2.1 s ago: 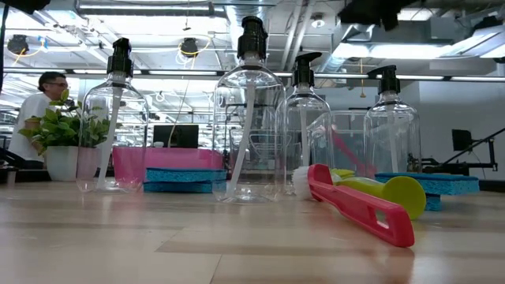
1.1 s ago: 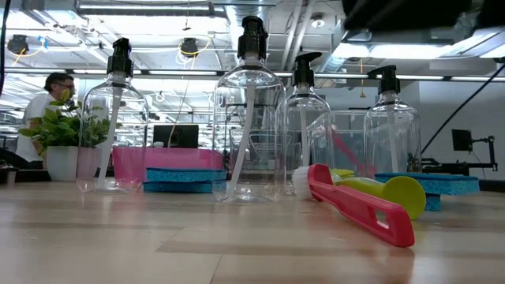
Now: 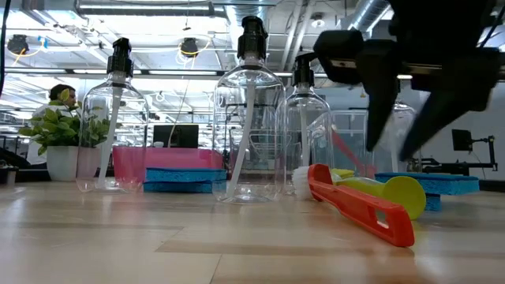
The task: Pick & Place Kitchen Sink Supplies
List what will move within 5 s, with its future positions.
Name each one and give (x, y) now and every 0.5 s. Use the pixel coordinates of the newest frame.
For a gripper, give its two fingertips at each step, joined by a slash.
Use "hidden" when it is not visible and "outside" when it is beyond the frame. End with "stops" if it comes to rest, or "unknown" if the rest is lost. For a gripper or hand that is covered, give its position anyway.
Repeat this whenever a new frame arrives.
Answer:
yellow-green dish brush: (377, 192) (372, 191) (390, 189) (402, 188) (404, 177) (404, 149) (403, 93) (397, 38) (403, 9) (419, 1) (403, 3)
clear pump bottle: (392, 133) (394, 133) (414, 138) hidden hidden hidden hidden hidden hidden hidden hidden
blue sponge: (427, 183) (432, 183) (449, 184) (463, 184) stops
blue sponge: (404, 200) (409, 200) (429, 199) (447, 199) stops
robot's right gripper: (396, 153)/(369, 145) (394, 196)/(367, 186) (407, 222)/(377, 214) (401, 219)/(385, 215) (399, 207)/(385, 204) (400, 172)/(386, 170) (400, 104)/(384, 102) (381, 41)/(367, 38) outside outside outside

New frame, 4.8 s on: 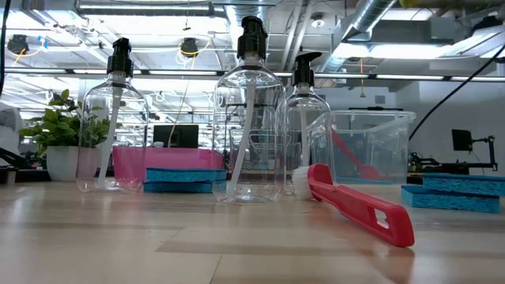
yellow-green dish brush: (414, 0) (385, 8) (357, 23) (352, 64) (346, 95) (340, 125) (338, 144) stops
red dish brush: (353, 156) (353, 156) (353, 156) (353, 156) (353, 156) (353, 166) (354, 175) stops
robot's right gripper: outside outside outside (323, 40)/(326, 40) (328, 62)/(332, 61) (324, 63)/(336, 61) (329, 66)/(337, 63) (324, 50)/(330, 52) (350, 33)/(349, 37) (385, 10)/(374, 18) (378, 59)/(360, 60)

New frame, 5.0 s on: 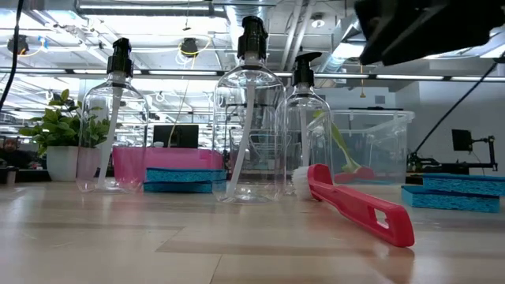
red dish brush with white bristles: (353, 204) (353, 204) (353, 204) (353, 204) (353, 204) (354, 203) (359, 198) hidden hidden hidden (328, 46)
robot's right gripper: (378, 59)/(360, 60) (363, 113)/(334, 102) (389, 150)/(348, 142) (366, 150)/(330, 141) (358, 185)/(326, 173) (360, 198)/(330, 186) (358, 210)/(347, 206) (348, 158)/(345, 157) outside outside (311, 5)/(311, 5)

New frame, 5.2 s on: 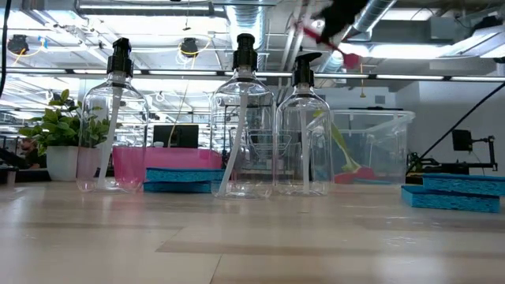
red dish brush with white bristles: (328, 46) (346, 91) (363, 135) (377, 171) stops
robot's right gripper: (318, 43)/(318, 43) (329, 98)/(330, 97) (338, 100)/(342, 98) (348, 49)/(352, 49) (385, 42)/(387, 44) (433, 25)/(430, 32) (502, 16)/(488, 29) outside outside outside outside

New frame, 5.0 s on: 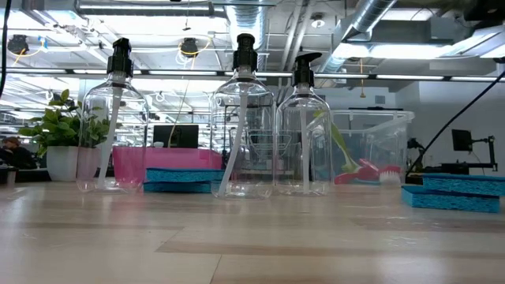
robot's right gripper: outside outside outside/(501, 49) outside/(482, 55) outside/(498, 53) outside outside outside outside outside outside

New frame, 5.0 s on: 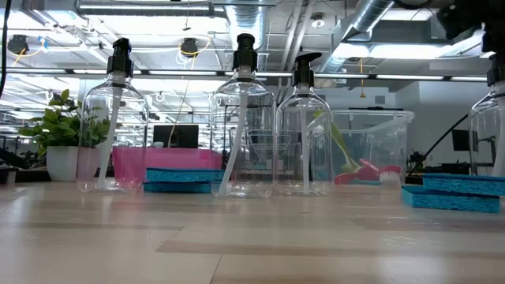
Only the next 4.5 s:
clear pump bottle: (497, 126) (497, 126) (500, 126) (497, 125) (502, 134) (497, 144) (492, 154) (488, 163) stops
robot's right gripper: outside (491, 83)/(488, 88) (494, 100)/(495, 102) (464, 102)/(467, 103) (449, 99)/(449, 100) (423, 80)/(424, 82) (465, 89)/(462, 91) (480, 117)/(472, 113) (478, 147)/(472, 144) (482, 163)/(475, 162)

